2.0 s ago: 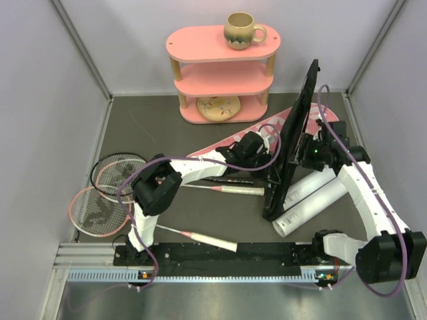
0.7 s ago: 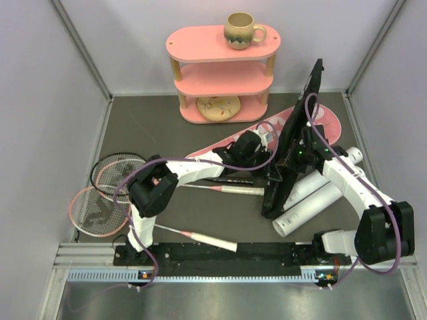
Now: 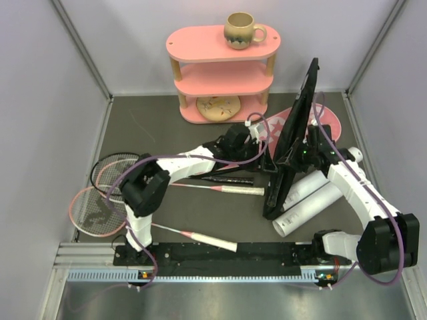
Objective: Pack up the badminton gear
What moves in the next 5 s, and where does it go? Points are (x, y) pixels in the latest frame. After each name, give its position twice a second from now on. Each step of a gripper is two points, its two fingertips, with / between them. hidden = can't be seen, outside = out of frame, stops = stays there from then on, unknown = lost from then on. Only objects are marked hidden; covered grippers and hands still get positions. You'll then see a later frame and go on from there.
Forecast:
black racket bag: (290, 143) (291, 143) (289, 142) (288, 140) (288, 148) (288, 153) (288, 153) (288, 153) (291, 159) (290, 164) (290, 163)
robot's left gripper: (267, 170)/(277, 170) (272, 179)/(282, 179) (276, 175)/(276, 175) (278, 170)/(278, 170) (280, 177)/(280, 177) (279, 180)/(279, 180) (279, 179)/(279, 179) (279, 179)/(279, 179) (265, 176)/(273, 176) (294, 170)/(305, 179) (289, 179)/(289, 179)
robot's right gripper: (280, 163)/(283, 165) (280, 163)/(283, 165) (287, 163)/(290, 165) (283, 162)/(287, 163) (300, 124)/(316, 130) (303, 149)/(310, 156) (306, 150)/(312, 155) (303, 149)/(303, 149) (310, 138)/(311, 138) (306, 145)/(306, 145) (304, 140)/(305, 140)

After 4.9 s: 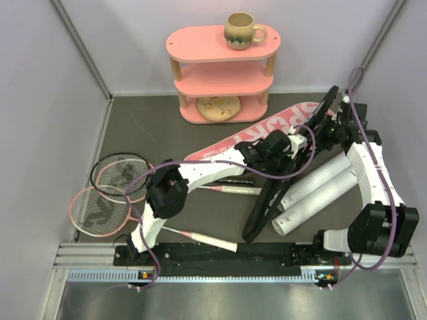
black racket bag: (290, 163) (289, 162) (287, 159) (286, 155) (285, 156) (285, 157) (284, 157) (285, 155) (290, 148) (295, 141) (298, 136)
black badminton racket: (164, 176) (164, 176) (164, 176) (164, 176) (164, 176) (164, 175) (165, 174) (174, 169) (200, 161) (225, 153) (241, 151)
pink badminton racket: (168, 184) (168, 184) (168, 184) (168, 184) (168, 184) (168, 183) (168, 184) (167, 187) (165, 189) (163, 192) (162, 193)
robot's left gripper: (289, 179)/(289, 179) (290, 176)/(290, 176) (232, 168)/(239, 166) (168, 172)/(175, 161) (166, 184)/(171, 173) (164, 184)/(169, 170) (169, 180)/(172, 172) (164, 173)/(164, 173) (206, 151)/(206, 151) (230, 148)/(230, 148) (226, 163)/(226, 163)
robot's right gripper: (304, 140)/(305, 140) (296, 148)/(299, 150) (301, 146)/(302, 146) (292, 143)/(292, 143) (291, 144)/(291, 144) (290, 144)/(290, 144) (290, 144)/(290, 144) (290, 144)/(290, 144) (287, 139)/(287, 139) (298, 130)/(298, 130) (303, 125)/(303, 126)

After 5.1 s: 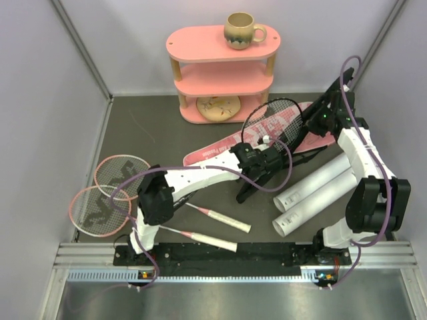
black racket bag: (298, 135) (298, 136) (283, 150) (278, 149) (279, 142) (269, 153) (263, 160) (264, 161) (265, 161) (266, 158) (263, 164)
black badminton racket: (240, 155) (242, 164) (253, 159) (261, 154) (270, 144) (265, 155) (261, 163) (263, 164) (263, 163) (265, 160) (264, 164)
pink badminton racket: (162, 193) (162, 193) (160, 195) (159, 195) (159, 195) (156, 201) (154, 204) stops
robot's left gripper: (224, 167)/(224, 167) (223, 172)/(223, 172) (243, 171)/(243, 171) (256, 161)/(256, 161) (271, 148)/(271, 148) (267, 158)/(271, 159) (253, 172)/(259, 175) (245, 198)/(251, 201) (250, 196)/(250, 196) (256, 190)/(257, 190) (249, 157)/(264, 164)
robot's right gripper: (303, 125)/(304, 126) (300, 130)/(300, 130) (281, 140)/(281, 140) (275, 140)/(275, 140) (272, 138)/(272, 138) (271, 146)/(271, 147) (270, 151)/(270, 151) (270, 151)/(270, 151) (270, 151)/(270, 151) (270, 147)/(270, 148) (269, 152)/(269, 152)

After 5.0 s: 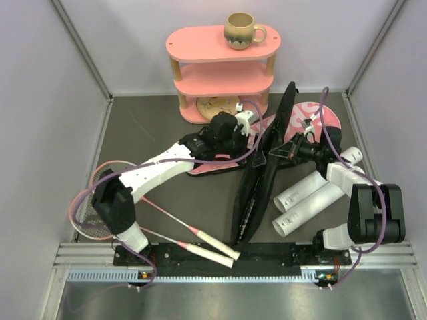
robot's left gripper: (248, 154)/(264, 161) (259, 161)/(263, 162) (263, 160)/(263, 160) (263, 159)/(263, 159) (264, 159)/(264, 159) (262, 159)/(267, 159) (265, 132)/(272, 132) (276, 109)/(279, 109) (274, 114)/(277, 114) (275, 116)/(278, 115) (278, 113)/(280, 113)
robot's right gripper: (269, 152)/(269, 152) (271, 153)/(272, 153) (279, 124)/(286, 130) (278, 118)/(284, 123) (282, 129)/(287, 131) (280, 127)/(281, 127) (278, 127)/(278, 127) stops

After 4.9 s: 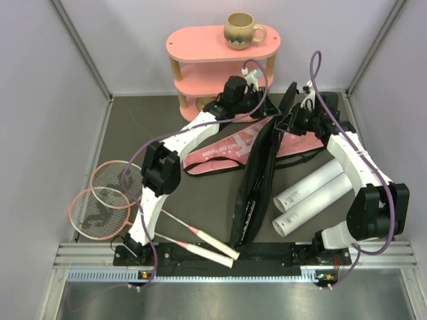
black racket bag: (260, 168) (260, 168) (260, 169) (259, 170) (259, 161) (260, 143) (255, 154) (251, 162) stops
black badminton racket: (262, 167) (262, 167) (263, 168) (262, 168) (262, 159) (260, 143) (255, 153) (252, 161) stops
robot's left gripper: (277, 114)/(280, 113) (279, 113)/(279, 113) (280, 115)/(280, 115) (280, 117)/(280, 117) (275, 129)/(275, 129) (276, 144)/(277, 144) (281, 121)/(285, 124) (273, 121)/(276, 125) (273, 120)/(277, 126) (278, 121)/(281, 126) (278, 122)/(280, 126)
robot's right gripper: (277, 127)/(277, 127) (276, 127)/(277, 128) (294, 102)/(303, 110) (281, 110)/(285, 113) (286, 109)/(286, 109) (300, 101)/(300, 102) (291, 107)/(291, 107) stops

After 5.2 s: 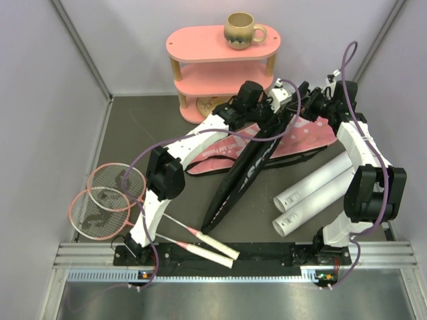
black racket bag: (252, 161) (252, 161) (251, 163) (250, 166) (250, 170) (250, 171) (249, 172) (248, 173) stops
black badminton racket: (252, 161) (252, 161) (252, 163) (251, 166) (251, 169) (250, 170) (249, 172) (248, 173) stops
pink badminton racket: (152, 206) (149, 214) (143, 228) stops
robot's left gripper: (279, 123)/(279, 123) (276, 127)/(276, 127) (269, 135)/(272, 137) (268, 128)/(272, 130) (270, 131)/(270, 131) stops
robot's right gripper: (288, 108)/(288, 108) (286, 111)/(286, 111) (287, 108)/(288, 109) (285, 109)/(286, 110) (293, 116)/(299, 119) (275, 136)/(277, 137) (276, 132)/(281, 134) (273, 131)/(278, 132) (274, 133)/(276, 133) stops

